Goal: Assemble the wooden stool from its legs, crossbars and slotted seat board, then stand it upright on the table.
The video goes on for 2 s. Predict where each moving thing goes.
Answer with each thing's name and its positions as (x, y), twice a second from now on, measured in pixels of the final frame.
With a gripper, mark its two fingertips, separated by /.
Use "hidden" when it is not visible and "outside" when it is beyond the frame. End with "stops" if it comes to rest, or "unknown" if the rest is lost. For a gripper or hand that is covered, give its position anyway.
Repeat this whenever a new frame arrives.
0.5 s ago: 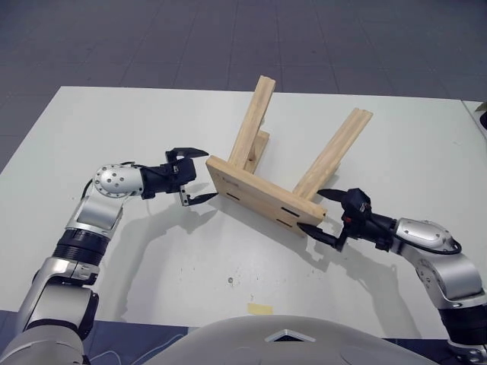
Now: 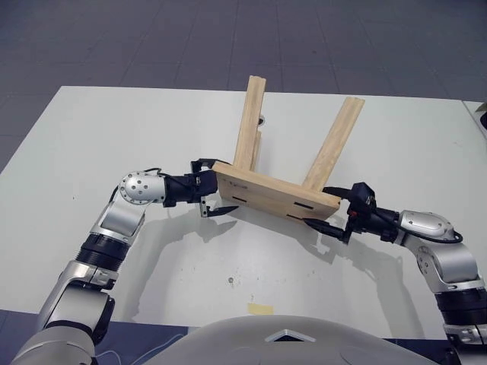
wooden stool: (281, 161) (285, 166) (283, 149) (282, 133) (282, 124)
left gripper: (239, 206)/(231, 165) (238, 209)/(236, 191) (232, 156)/(226, 156) (227, 108)/(220, 120) (225, 82)/(221, 99)
right gripper: (303, 220)/(319, 189) (308, 224)/(315, 205) (323, 174)/(326, 173) (352, 106)/(347, 124) (381, 47)/(371, 79)

